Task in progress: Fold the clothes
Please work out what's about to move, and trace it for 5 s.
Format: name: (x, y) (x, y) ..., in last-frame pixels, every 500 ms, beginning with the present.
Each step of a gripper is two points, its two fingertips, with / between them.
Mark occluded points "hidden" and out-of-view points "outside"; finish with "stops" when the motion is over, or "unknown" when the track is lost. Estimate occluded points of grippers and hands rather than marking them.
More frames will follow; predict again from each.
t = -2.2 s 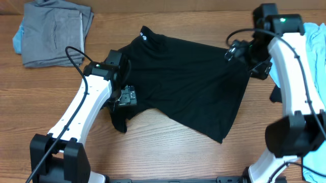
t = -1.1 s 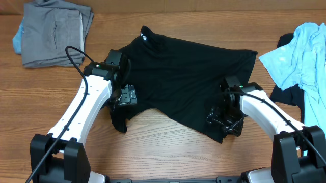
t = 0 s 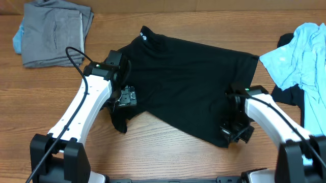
black t-shirt: (182, 83) (184, 86) (184, 88) (186, 91) stops
robot's left gripper: (102, 107)/(127, 102) (102, 110)/(128, 105) (107, 114)/(134, 110) (105, 115)/(132, 110) (111, 114)/(136, 110) (114, 128)/(139, 124) (122, 136)/(135, 133) (128, 137)/(128, 137) (123, 131)/(123, 131) (116, 130)/(116, 130) (116, 129)/(116, 129)
robot's right gripper: (229, 142)/(229, 142) (238, 142)/(238, 142) (253, 148)/(253, 148) (250, 128)/(265, 151) (242, 123)/(261, 146) (241, 122)/(259, 145) (237, 124)/(255, 146) (223, 137)/(240, 157) (223, 139)/(237, 160) (225, 143)/(238, 166) (220, 146)/(233, 169)

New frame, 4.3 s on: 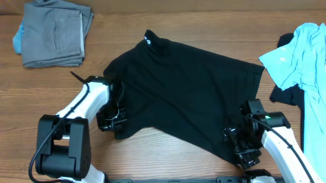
black t-shirt: (186, 92) (186, 92) (186, 92) (186, 92) (186, 91) (187, 88) (188, 85) stops
robot's left gripper: (117, 131)/(117, 131) (116, 130)/(116, 130) (115, 124)/(115, 124) (115, 124)/(115, 124) (110, 114)/(110, 114) (111, 91)/(111, 91) (121, 79)/(121, 79) (129, 75)/(129, 75) (125, 67)/(137, 63) (109, 76)/(119, 73) (122, 82)/(122, 82)
robot's right gripper: (226, 142)/(239, 164) (221, 146)/(233, 169) (217, 145)/(230, 168) (216, 147)/(223, 159) (225, 153)/(225, 153) (223, 138)/(223, 138) (229, 131)/(229, 131) (232, 119)/(233, 120) (233, 104)/(242, 120) (224, 93)/(237, 105) (217, 113)/(217, 113)

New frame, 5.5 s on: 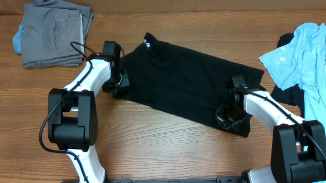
black t-shirt: (187, 83) (175, 87) stops
robot's left gripper: (119, 88)/(119, 88) (102, 104)/(102, 104) (101, 106)/(102, 106) (99, 95)/(107, 90) (113, 95)/(123, 90) (114, 95)/(125, 90) (113, 96)/(126, 91) (119, 104)/(140, 98) (122, 109)/(142, 101) (127, 108)/(139, 103) (134, 101)/(134, 101)
robot's right gripper: (220, 125)/(220, 125) (223, 120)/(223, 120) (234, 104)/(241, 110) (231, 92)/(250, 108) (229, 94)/(243, 106) (231, 92)/(237, 98) (229, 85)/(246, 101) (223, 74)/(239, 91) stops

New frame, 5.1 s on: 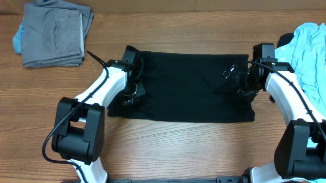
robot's left gripper: (135, 99)/(135, 99) (136, 94)/(137, 93) (139, 84)/(141, 83) (130, 84)/(150, 75) (109, 74)/(130, 65) (112, 87)/(126, 80) (122, 82)/(123, 82) (118, 72)/(130, 67) (112, 86)/(133, 78) (131, 92)/(153, 86) (138, 93)/(150, 88)
robot's right gripper: (223, 76)/(239, 93) (223, 77)/(240, 93) (224, 77)/(240, 93) (223, 77)/(240, 94) (205, 77)/(223, 89) (162, 80)/(181, 87) (164, 79)/(184, 87) (166, 79)/(186, 87) (171, 83)/(192, 91) (182, 82)/(203, 91) (183, 84)/(204, 93)

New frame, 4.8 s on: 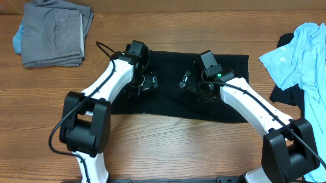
robot's left gripper: (134, 93)/(153, 87) (139, 91)/(148, 87) (138, 90)/(149, 86) (142, 88)/(145, 87) (148, 75)/(148, 75) (137, 69)/(158, 62) (134, 52)/(154, 42) (140, 63)/(158, 53) (148, 59)/(151, 57) (148, 63)/(148, 63) (147, 63)/(147, 63)
robot's right gripper: (183, 84)/(204, 94) (184, 84)/(205, 94) (184, 85)/(206, 94) (185, 85)/(206, 94) (185, 85)/(206, 95) (186, 82)/(208, 92) (215, 60)/(232, 73) (217, 62)/(235, 74) (221, 60)/(239, 73) (224, 48)/(242, 60) (235, 51)/(251, 64)

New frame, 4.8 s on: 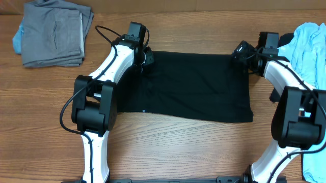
black t-shirt: (177, 84) (177, 84) (177, 84) (177, 86) (177, 89) (175, 93) (173, 95) stops
robot's left gripper: (147, 63)/(147, 63) (147, 63)/(147, 63) (146, 64)/(146, 64) (136, 59)/(136, 59) (129, 68)/(129, 68) (121, 77)/(122, 77) (121, 85)/(121, 85) (115, 93)/(125, 92) (120, 77)/(138, 73) (131, 78)/(135, 77) (124, 87)/(125, 87)
robot's right gripper: (236, 50)/(253, 63) (235, 53)/(249, 64) (240, 59)/(243, 61) (245, 63)/(245, 63) (248, 63)/(248, 64) (250, 80)/(250, 80) (249, 95)/(249, 95) (247, 99)/(260, 110) (238, 91)/(251, 102) (234, 89)/(247, 100) (229, 92)/(242, 102)

